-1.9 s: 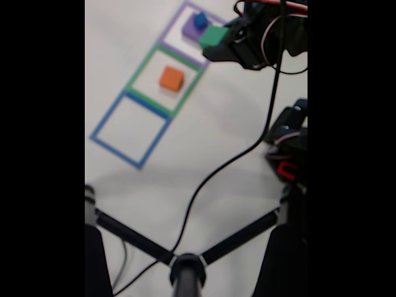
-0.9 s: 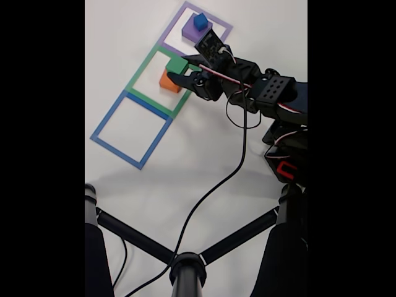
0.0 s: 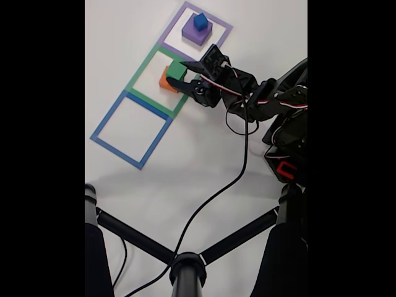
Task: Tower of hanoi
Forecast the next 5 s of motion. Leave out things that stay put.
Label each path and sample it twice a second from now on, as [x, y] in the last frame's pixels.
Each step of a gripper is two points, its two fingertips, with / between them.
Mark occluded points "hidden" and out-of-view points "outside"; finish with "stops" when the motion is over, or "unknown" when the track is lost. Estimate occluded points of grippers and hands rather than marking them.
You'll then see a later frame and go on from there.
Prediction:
black robot gripper: [166, 79]/[180, 62] [166, 79]/[179, 63] [165, 79]/[178, 64] [163, 79]/[176, 63] [160, 76]/[174, 58] [161, 71]/[176, 52] [185, 52]/[200, 38] [209, 33]/[224, 24] [220, 25]/[238, 18] [202, 36]/[228, 22] [196, 32]/[221, 19]

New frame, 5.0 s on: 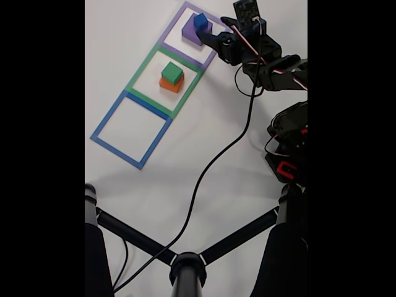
small blue cube: [200, 22] [200, 22] [200, 22] [200, 22] [203, 20] [204, 17] [208, 17] [215, 20] [218, 36] [196, 50] [177, 56]
black robot gripper: [196, 32]/[221, 19] [191, 29]/[214, 16] [187, 27]/[209, 14] [189, 26]/[208, 16] [193, 24]/[208, 15] [196, 20]/[208, 12] [200, 22]/[213, 12] [207, 28]/[221, 14] [210, 46]/[226, 27] [189, 59]/[203, 42] [170, 62]/[181, 48]

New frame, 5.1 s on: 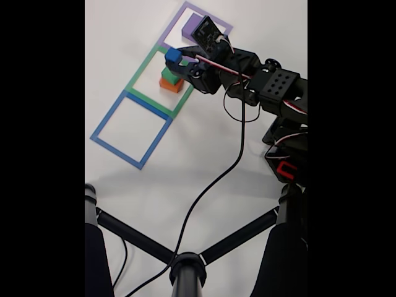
small blue cube: [173, 56] [173, 60] [172, 64] stops
black robot gripper: [166, 62]/[178, 49] [166, 66]/[177, 53] [165, 69]/[176, 56] [163, 72]/[175, 59] [160, 74]/[174, 57] [157, 76]/[173, 55] [158, 71]/[173, 49] [186, 36]/[194, 27] [230, 18]/[240, 11] [216, 27]/[237, 14] [201, 35]/[234, 16]

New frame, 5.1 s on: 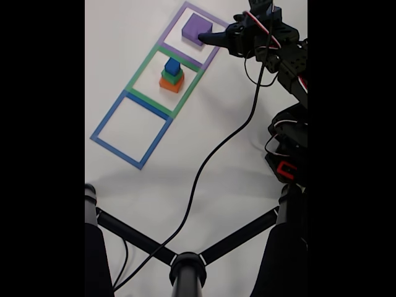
black robot gripper: [199, 37]/[234, 17] [195, 36]/[229, 16] [191, 35]/[225, 16] [187, 35]/[221, 15] [184, 37]/[218, 15] [181, 38]/[215, 15] [180, 39]/[213, 17] [179, 41]/[211, 19] [180, 41]/[210, 20] [182, 37]/[211, 20] [184, 34]/[211, 19]

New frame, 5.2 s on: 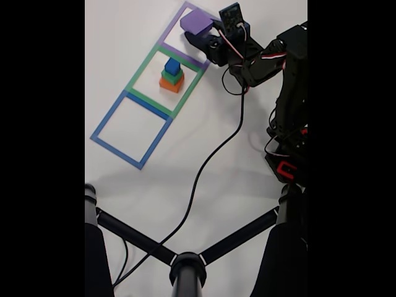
large purple block: [196, 23] [195, 1] [195, 0] [193, 32] [180, 63] [152, 93] [145, 114] [136, 118] [133, 125] stops
black robot gripper: [185, 33]/[211, 19] [184, 15]/[210, 0] [185, 7]/[215, 0] [185, 50]/[213, 17] [175, 86]/[198, 42] [149, 111]/[166, 78] [144, 130]/[153, 99] [134, 132]/[144, 103] [132, 140]/[139, 111] [131, 142]/[138, 112] [130, 145]/[137, 112]

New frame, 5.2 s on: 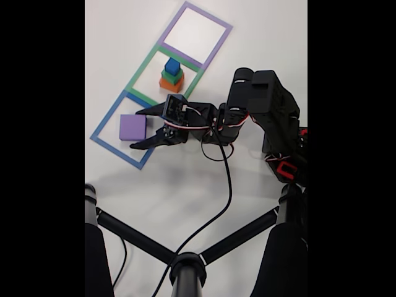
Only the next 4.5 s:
black robot gripper: [130, 146]/[136, 113] [151, 116]/[157, 91] [172, 87]/[177, 70] [192, 57]/[197, 48] [187, 66]/[200, 48] [181, 74]/[202, 47] [172, 81]/[192, 55] [169, 82]/[189, 56] [165, 79]/[185, 54] [163, 74]/[181, 52]

